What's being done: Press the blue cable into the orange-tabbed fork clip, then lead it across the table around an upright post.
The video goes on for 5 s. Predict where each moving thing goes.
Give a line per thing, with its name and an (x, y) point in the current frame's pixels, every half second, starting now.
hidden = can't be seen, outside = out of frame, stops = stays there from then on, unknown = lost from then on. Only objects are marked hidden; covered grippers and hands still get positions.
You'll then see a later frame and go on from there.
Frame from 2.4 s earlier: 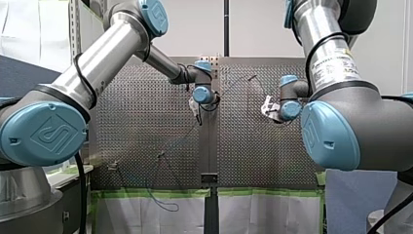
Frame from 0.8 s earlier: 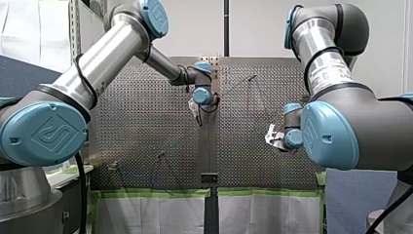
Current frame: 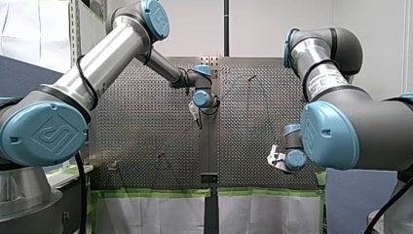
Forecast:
blue cable: (197, 125) (200, 123) (203, 120) (206, 118) (207, 117) (208, 117) (209, 116) (210, 115) stops
robot's right gripper: (287, 167) (291, 185) (298, 196) (303, 198) (306, 193) (309, 200) (309, 205) (310, 208) (312, 214) stops

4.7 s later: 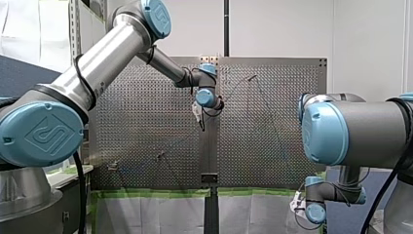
robot's left gripper: (220, 104) (225, 91) (234, 89) (246, 57) (246, 59) (248, 76) (247, 82) (248, 74) (248, 72) (247, 72) (240, 71)

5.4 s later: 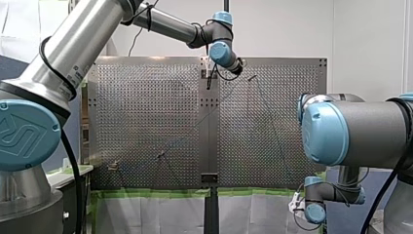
robot's left gripper: (239, 68) (239, 68) (238, 68) (237, 69) (236, 70) (239, 61) (230, 47) (231, 56) (228, 72) (224, 107) (215, 143)

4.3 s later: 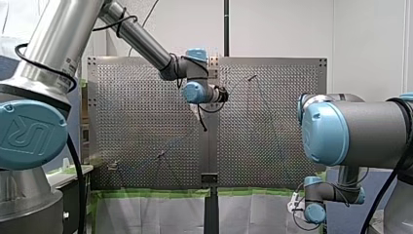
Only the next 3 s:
robot's left gripper: (225, 93) (220, 129) (207, 155) (193, 161) (182, 166) stops

